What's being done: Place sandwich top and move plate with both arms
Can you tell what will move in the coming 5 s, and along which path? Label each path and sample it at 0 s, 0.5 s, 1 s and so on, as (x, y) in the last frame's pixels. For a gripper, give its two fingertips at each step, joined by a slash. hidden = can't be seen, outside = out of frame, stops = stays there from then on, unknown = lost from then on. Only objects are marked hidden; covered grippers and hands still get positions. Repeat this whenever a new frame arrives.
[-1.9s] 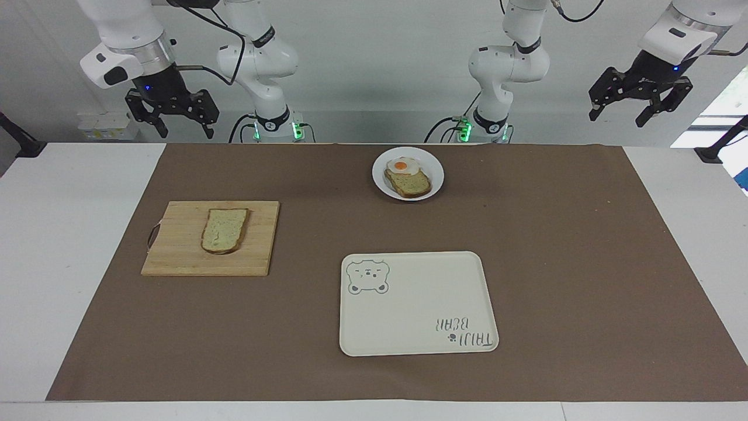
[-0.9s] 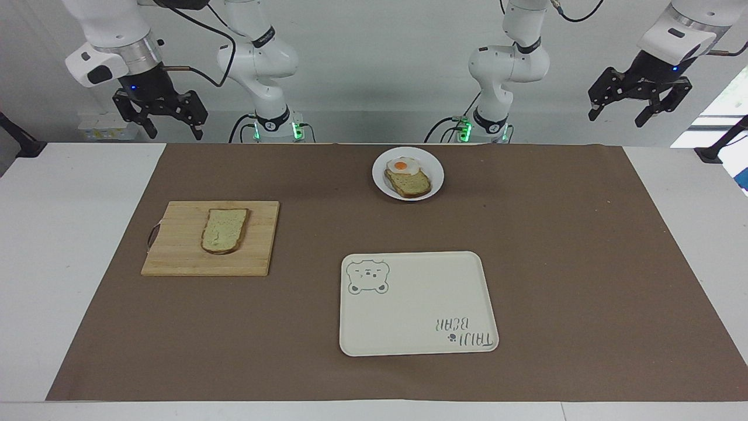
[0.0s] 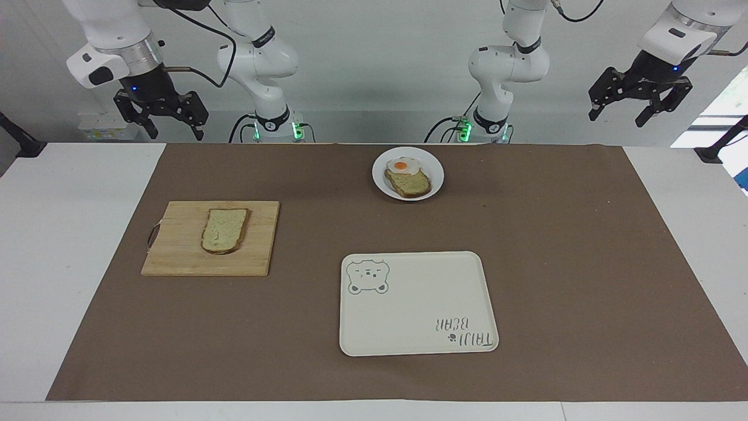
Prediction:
robot's left gripper: (595, 117)/(639, 122) (595, 117)/(639, 122) (595, 117)/(638, 122) (597, 119)/(641, 123) (586, 122)/(630, 128) (566, 128)/(608, 134) (566, 128)/(608, 134) (572, 130)/(614, 136) stops
robot's right gripper: (156, 136)/(199, 137) (156, 135)/(199, 137) (157, 135)/(200, 137) (158, 135)/(200, 136) (158, 134)/(200, 135) (159, 134)/(201, 135) (159, 134)/(201, 135) (166, 151)/(207, 152) (178, 193)/(217, 191) (183, 223)/(220, 220) (193, 241)/(226, 238)

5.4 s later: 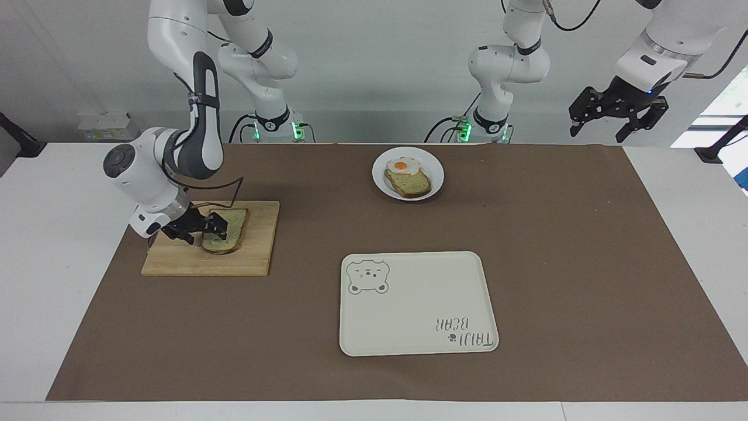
plain bread slice: (224, 230) (224, 230) (225, 230) (227, 232) (230, 226) (231, 199) (241, 182) (256, 178) (278, 171) (319, 161) (353, 154)
robot's right gripper: (193, 242)/(223, 238) (194, 246)/(223, 242) (206, 246)/(213, 246) (208, 247)/(211, 246) (211, 241)/(214, 241) (210, 207)/(213, 207) (220, 193)/(223, 192) (239, 188)/(242, 187) (277, 179)/(280, 178) (315, 167)/(318, 167) (357, 161)/(360, 160)

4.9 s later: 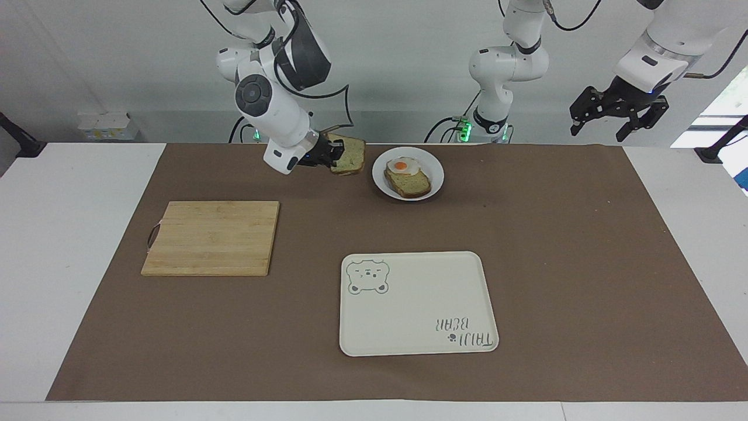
plain bread slice: (346, 154) (406, 153) (423, 162) (421, 168) (418, 174) stops
robot's left gripper: (576, 132)/(619, 137) (576, 132)/(618, 136) (575, 131)/(617, 136) (574, 131)/(617, 136) (574, 131)/(616, 136) (574, 131)/(616, 136) (573, 130)/(615, 136) (572, 130)/(614, 135) (558, 127)/(598, 135) (533, 138)/(563, 154) (500, 168)/(520, 183)
robot's right gripper: (353, 162)/(356, 161) (391, 161)/(394, 160) (409, 170)/(412, 168) (409, 177)/(412, 176) (405, 187)/(407, 186) (402, 189)/(405, 187) (390, 195)/(409, 187) (383, 197)/(411, 187) (348, 198)/(382, 191) (318, 182)/(356, 177) (282, 170)/(322, 167)

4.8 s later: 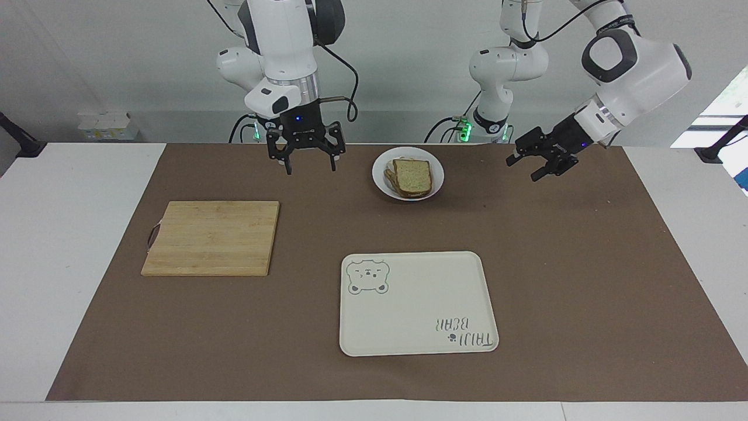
plain bread slice: (413, 177) (413, 177) (413, 177) (413, 177) (413, 177) (413, 177) (410, 184) (416, 221) (431, 261) (428, 282) (420, 296)
round white plate: (408, 173) (408, 173) (408, 173) (408, 173) (408, 173) (408, 173) (407, 181) (412, 218) (429, 255) (425, 276) (415, 289)
bread slice with fried egg: (408, 178) (408, 178) (408, 178) (408, 178) (408, 178) (408, 178) (407, 185) (412, 222) (428, 261) (424, 282) (414, 296)
robot's left gripper: (512, 162)/(535, 176) (482, 170)/(497, 187) (463, 171)/(476, 188) (447, 172)/(458, 186) (435, 178)/(442, 186) (437, 183)/(439, 185) (437, 190)/(437, 191) (447, 222)/(448, 223) (467, 259)/(468, 260) (465, 280)/(466, 281) (451, 291)/(454, 292)
robot's right gripper: (295, 173)/(335, 169) (258, 166)/(300, 166) (220, 148)/(261, 152) (179, 136)/(221, 139) (180, 134)/(222, 136) (165, 135)/(207, 137) (158, 135)/(201, 136) (163, 140)/(207, 139) stops

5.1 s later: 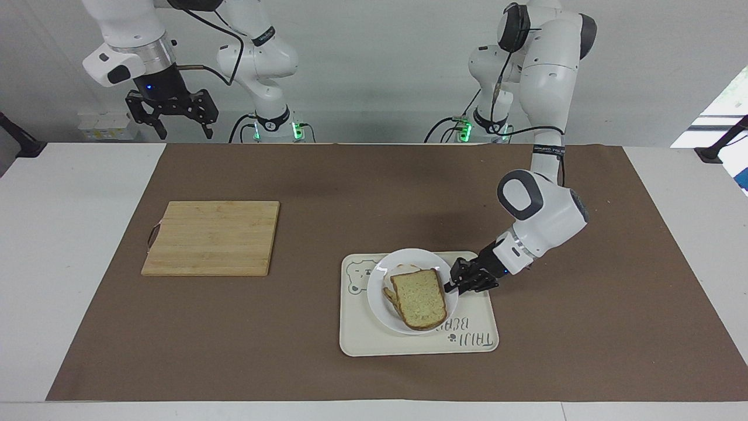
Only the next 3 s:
robot's left gripper: (448, 291)/(455, 294) (481, 284)/(511, 297) (545, 238)/(584, 251) (594, 179)/(638, 191) (610, 144)/(657, 154) (609, 130)/(655, 138) (617, 122)/(662, 128)

